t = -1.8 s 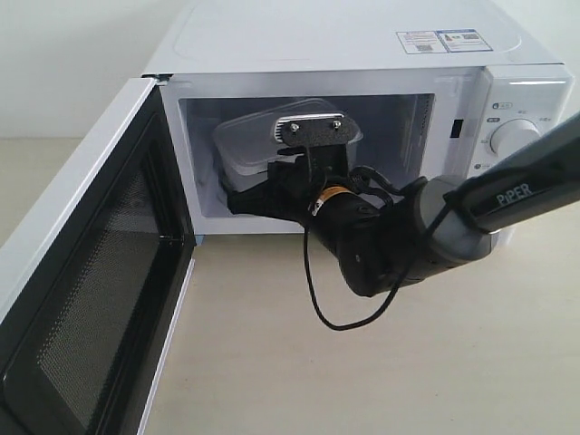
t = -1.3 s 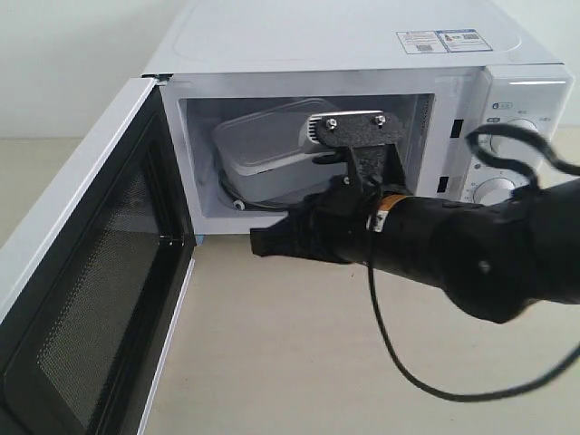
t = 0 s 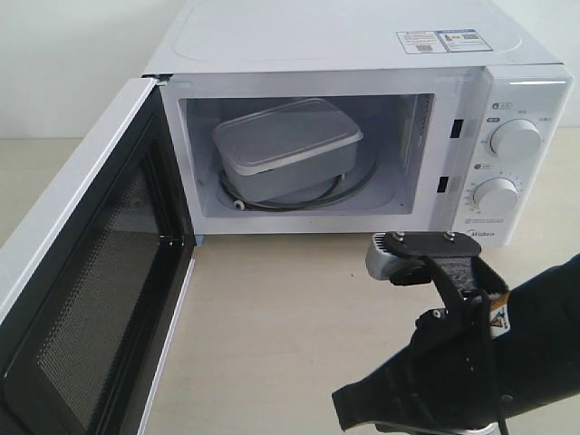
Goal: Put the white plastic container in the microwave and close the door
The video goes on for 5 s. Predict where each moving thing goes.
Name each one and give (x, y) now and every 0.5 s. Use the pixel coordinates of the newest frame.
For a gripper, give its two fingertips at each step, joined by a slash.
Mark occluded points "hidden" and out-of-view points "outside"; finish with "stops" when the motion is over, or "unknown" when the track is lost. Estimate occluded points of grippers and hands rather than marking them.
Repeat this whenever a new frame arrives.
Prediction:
robot's right gripper: (378, 416)/(379, 415) (426, 283)/(428, 283) outside outside outside outside stops

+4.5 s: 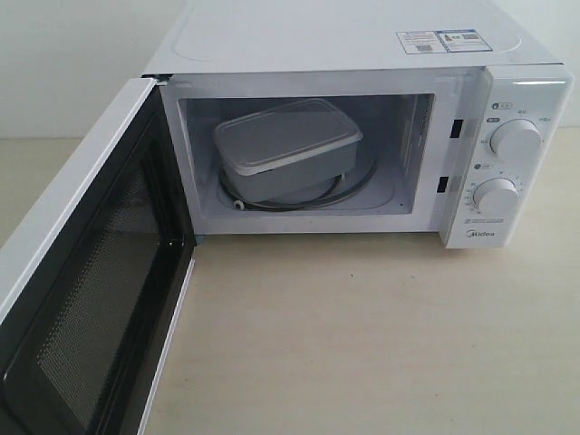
microwave door: (91, 283) (91, 283) (91, 283) (91, 283) (91, 283) (91, 283) (130, 289) (230, 271) (311, 236) (327, 193) (318, 169)
robot's left gripper: outside outside outside outside outside outside (10, 247)/(11, 251) (163, 186)/(164, 190) (236, 157)/(237, 159) (252, 102)/(254, 104) (235, 87)/(237, 89)

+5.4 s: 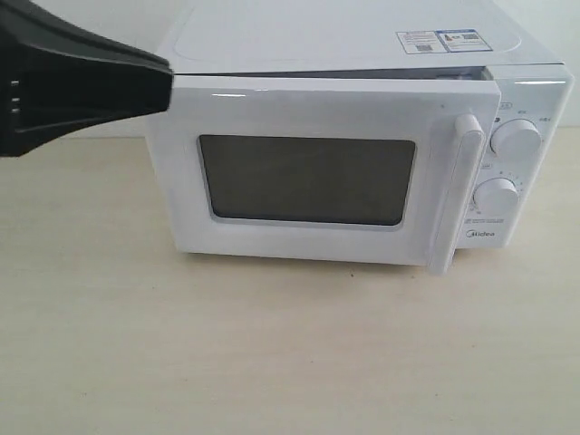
robot's left gripper: (129, 54)/(132, 57) outside outside stops
robot's right gripper: outside outside outside (399, 129)/(399, 129) (418, 129)/(419, 129) (420, 110)/(421, 111) (487, 133)/(489, 133) (377, 153)/(377, 153) (394, 128)/(394, 128) (406, 123)/(406, 123) (396, 121)/(396, 121)

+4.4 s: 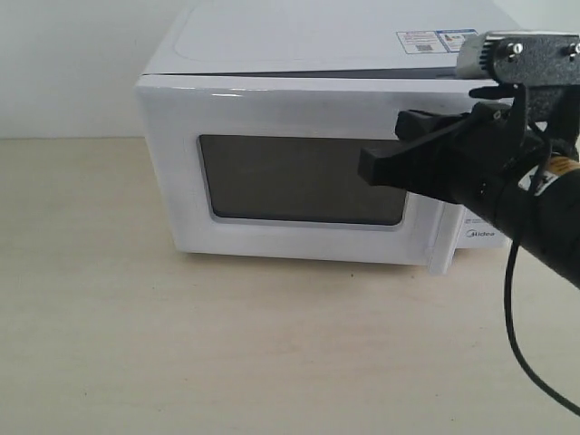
robot's right gripper: (402, 120)/(402, 120) (402, 123)/(402, 123) (382, 112)/(383, 112) (376, 110)/(376, 110) (424, 139)/(424, 139) (460, 91)/(461, 91) outside outside outside outside outside

